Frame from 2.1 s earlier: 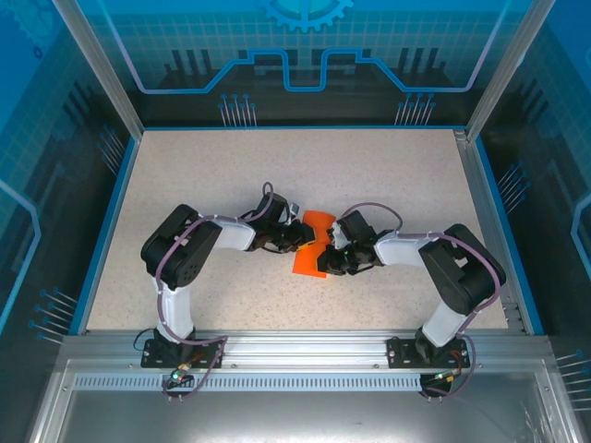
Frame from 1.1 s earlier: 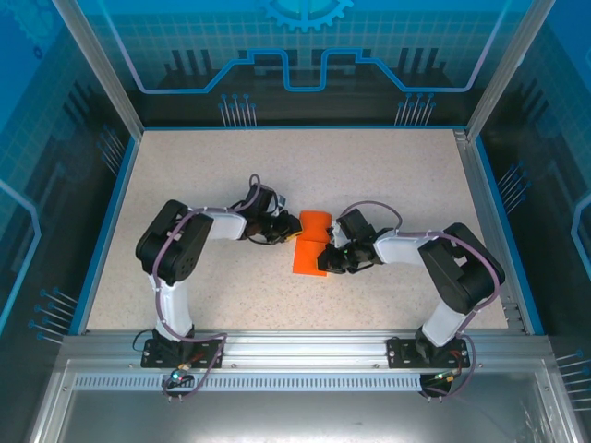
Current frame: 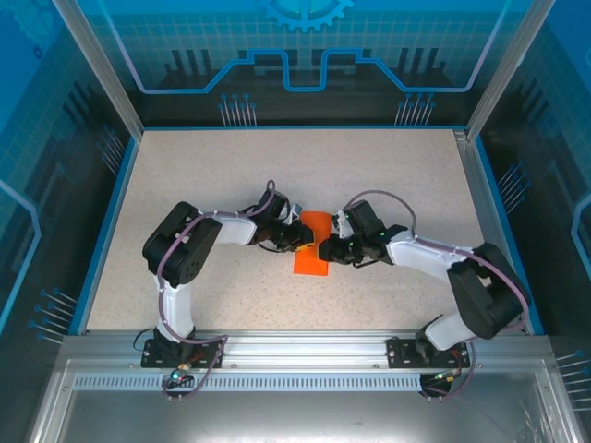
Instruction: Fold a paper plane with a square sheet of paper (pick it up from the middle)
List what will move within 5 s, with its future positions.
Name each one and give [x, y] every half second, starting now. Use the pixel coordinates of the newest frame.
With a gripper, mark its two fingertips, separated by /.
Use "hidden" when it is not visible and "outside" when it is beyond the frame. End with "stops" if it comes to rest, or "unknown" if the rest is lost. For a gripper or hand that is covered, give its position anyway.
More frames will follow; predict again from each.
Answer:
robot's left gripper: [311, 245]/[314, 243] [311, 245]/[315, 242] [311, 245]/[314, 243] [310, 244]/[313, 243] [310, 244]/[313, 243] [310, 244]/[313, 243] [310, 244]/[314, 243] [310, 244]/[314, 241] [308, 233]/[312, 230] [313, 246]/[314, 246] [315, 254]/[315, 254]
robot's right gripper: [319, 255]/[323, 256] [314, 262]/[316, 262] [316, 266]/[318, 267] [318, 269]/[321, 270] [325, 275]/[328, 275] [323, 261]/[326, 262] [322, 242]/[324, 243] [319, 260]/[321, 261] stops

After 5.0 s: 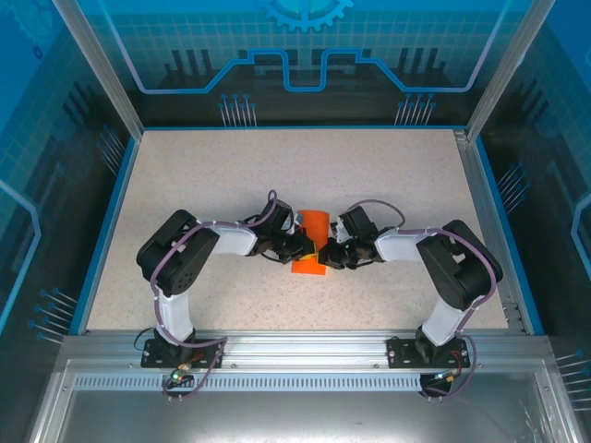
robot's left gripper: [315, 254]/[315, 254] [313, 255]/[313, 255] [307, 249]/[307, 248] [296, 238]/[296, 238] [296, 232]/[296, 232] [305, 248]/[305, 247] stops
robot's right gripper: [319, 262]/[320, 262] [319, 262]/[320, 262] [321, 261]/[321, 262] [321, 262]/[321, 262] [320, 261]/[322, 262] [319, 261]/[321, 262] [310, 260]/[312, 261] [317, 268]/[320, 269] [332, 267]/[338, 269] [323, 249]/[330, 252] [322, 249]/[328, 253]

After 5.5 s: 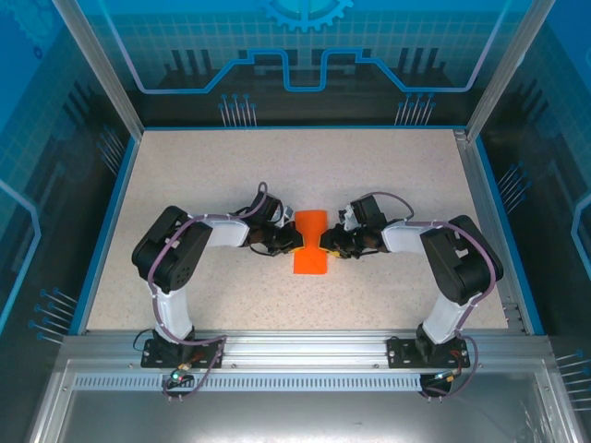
orange paper sheet: [310, 242] [310, 241] [317, 229] [346, 208] [352, 226] [328, 237] [319, 245] [318, 245] [315, 247] stops
robot's left gripper: [303, 247]/[303, 247] [302, 245]/[303, 244] [291, 223]/[293, 222] [275, 218]/[277, 216] [250, 210]/[254, 206] [236, 228]/[241, 224] [267, 224]/[272, 221] [309, 215]/[313, 212] [308, 223]/[312, 221] [308, 219]/[314, 215] [305, 219]/[311, 216]
robot's right gripper: [319, 246]/[325, 250] [318, 247]/[323, 250] [321, 232]/[321, 232] [355, 207]/[356, 207] [351, 231]/[352, 231] [314, 249]/[320, 248] [311, 242]/[317, 244] [305, 252]/[307, 253] [302, 263]/[304, 264] [308, 254]/[315, 257] [329, 266]/[339, 270]

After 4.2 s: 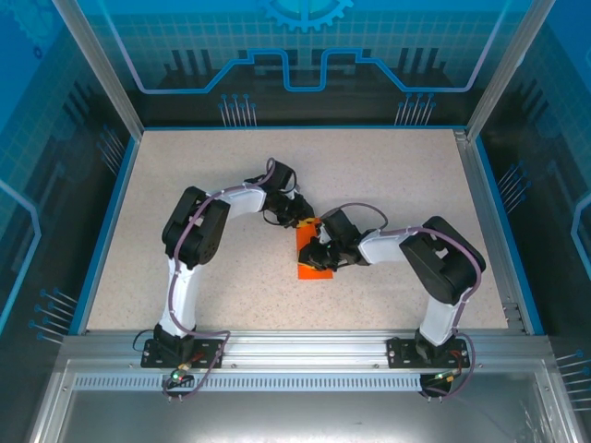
robot's left gripper: [309, 223]/[312, 220] [308, 210]/[315, 206] [305, 224]/[311, 221] [303, 230]/[309, 227] [303, 230]/[309, 227] [304, 230]/[309, 227] [304, 230]/[309, 227] [302, 230]/[309, 227] [293, 224]/[303, 222] [292, 242]/[303, 245] [305, 267]/[319, 276]
robot's right gripper: [299, 262]/[302, 263] [322, 254]/[331, 259] [328, 267]/[338, 271] [327, 270]/[335, 274] [325, 268]/[333, 273] [320, 257]/[329, 263] [319, 248]/[327, 253] [322, 253]/[323, 254] [316, 249]/[320, 253] stops

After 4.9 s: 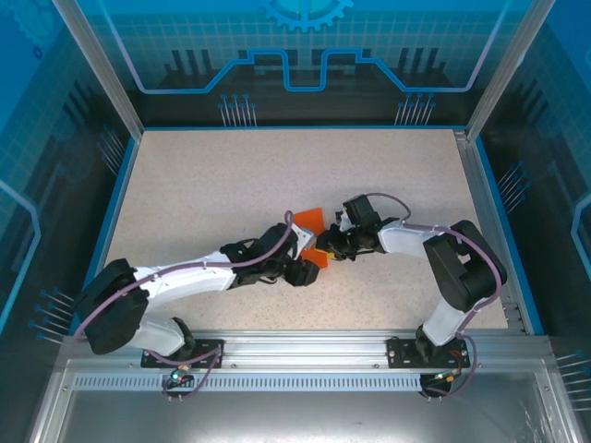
robot's left gripper: [302, 263]/[315, 271] [315, 270]/[329, 283] [315, 264]/[321, 270] [314, 261]/[314, 261] [307, 257]/[307, 257] [307, 260]/[307, 260] [306, 263]/[306, 263] [305, 265]/[305, 265] [303, 262]/[304, 262] [308, 263]/[309, 263] [305, 259]/[305, 259]
robot's right gripper: [316, 248]/[321, 252] [317, 248]/[322, 252] [318, 246]/[323, 250] [320, 248]/[325, 252] [327, 237]/[334, 241] [317, 224]/[319, 225] [315, 229]/[317, 230] [317, 225]/[321, 227] [313, 227]/[316, 228] [315, 230]/[318, 231] [316, 233]/[319, 234]

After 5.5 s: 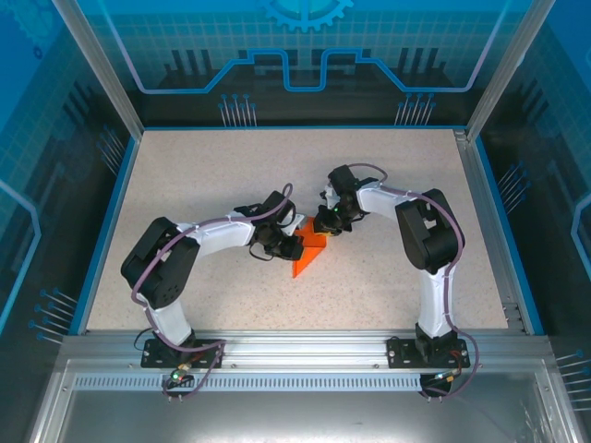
robot's right gripper: [316, 233]/[319, 234] [316, 233]/[319, 234] [316, 233]/[319, 234] [316, 234]/[320, 234] [316, 234]/[320, 234] [315, 233]/[320, 234] [315, 233]/[319, 234] [322, 219]/[328, 221] [301, 258]/[301, 258] [294, 270]/[294, 270] [294, 269]/[294, 269]

